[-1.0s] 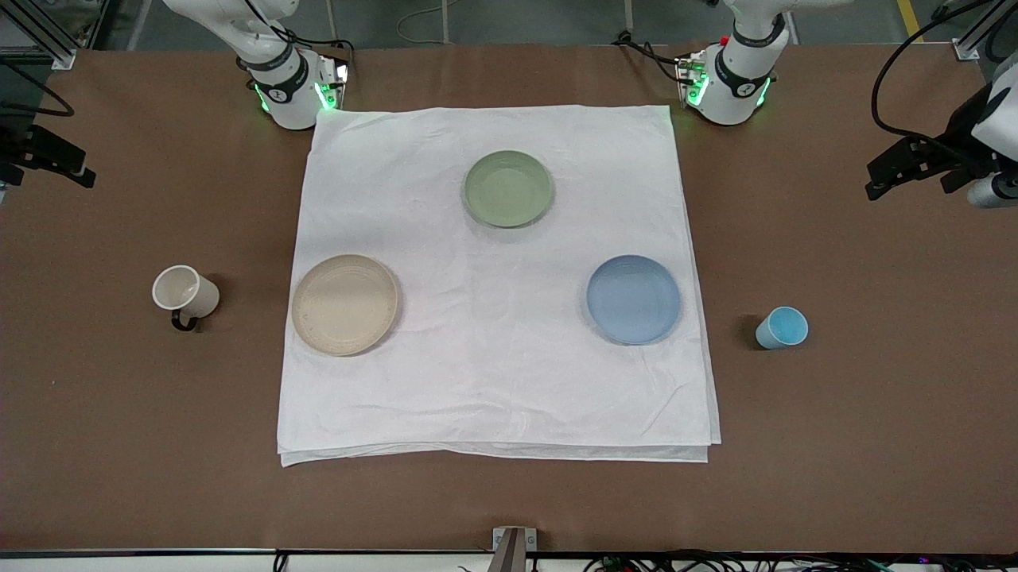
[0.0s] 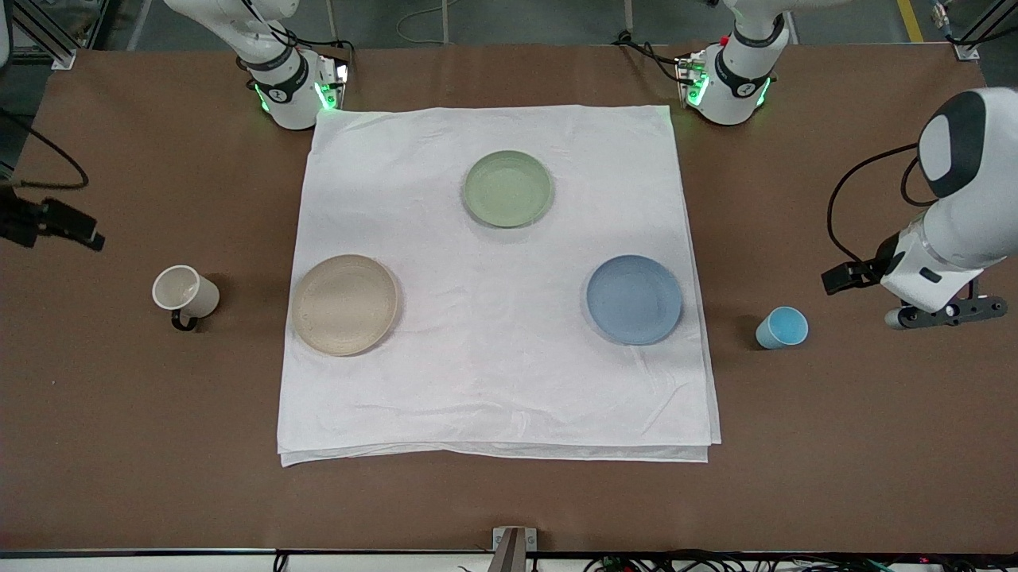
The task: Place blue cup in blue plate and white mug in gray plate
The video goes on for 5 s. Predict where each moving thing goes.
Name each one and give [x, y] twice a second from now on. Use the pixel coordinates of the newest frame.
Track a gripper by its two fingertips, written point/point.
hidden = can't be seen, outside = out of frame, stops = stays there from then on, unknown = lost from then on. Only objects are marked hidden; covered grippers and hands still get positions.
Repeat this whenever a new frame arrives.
white mug with black handle: [186, 296] [186, 296] [186, 296] [186, 295] [187, 294] [190, 293] [223, 295] [298, 292] [328, 294] [336, 292] [336, 292]
blue cup: [781, 327] [781, 327] [781, 327] [763, 321] [734, 310] [703, 300] [652, 292] [643, 291] stops
robot's left gripper: [831, 287]/[887, 280] [804, 310]/[847, 301] [796, 320]/[822, 315] [802, 324]/[803, 324] [789, 324]/[790, 324] [718, 293]/[719, 292] [663, 283]/[664, 283] [653, 290]/[667, 286] [678, 314]/[723, 298] [806, 316]/[860, 299] [864, 248]/[930, 235]
robot's right gripper: [36, 239]/[98, 241] [93, 320]/[144, 321] [141, 314]/[183, 317] [162, 311]/[202, 314] [175, 312]/[205, 313] [178, 314]/[187, 314] [202, 318]/[210, 319] [293, 315]/[301, 317] [318, 314]/[326, 317] [311, 313]/[335, 320] [238, 315]/[284, 322]

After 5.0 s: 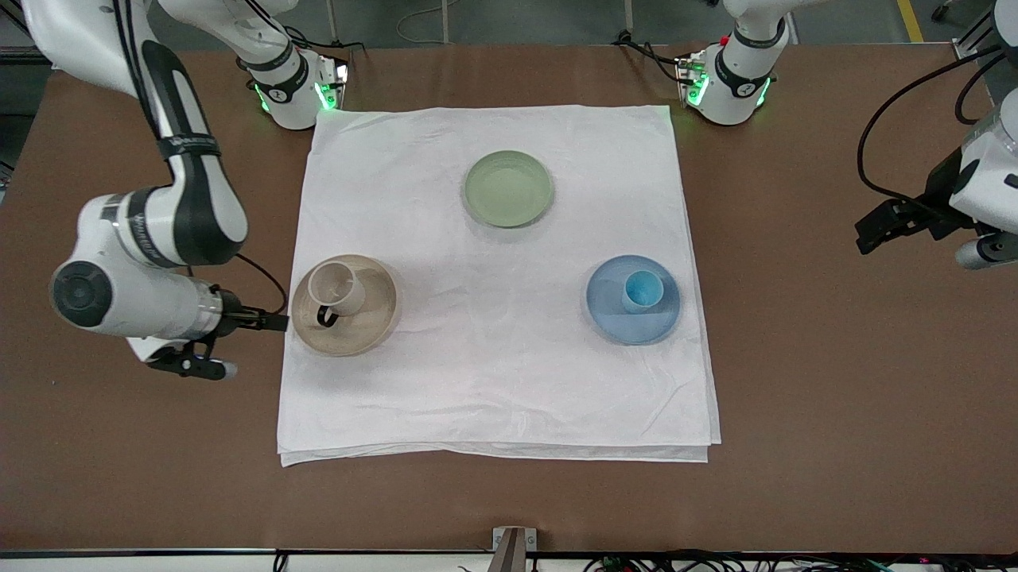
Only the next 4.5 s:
robot's left gripper: [864, 248]/[930, 235] [868, 201]/[934, 192] [871, 193]/[936, 185] [862, 193]/[927, 186] [862, 191]/[928, 184] [863, 191]/[929, 184] [866, 189]/[932, 182] stops
robot's right gripper: [238, 315]/[284, 322] [105, 310]/[157, 311] [13, 273]/[71, 277] [45, 270]/[104, 276] [47, 232]/[108, 236] [80, 211]/[140, 212] [62, 170]/[125, 171] [47, 156]/[112, 158] stops

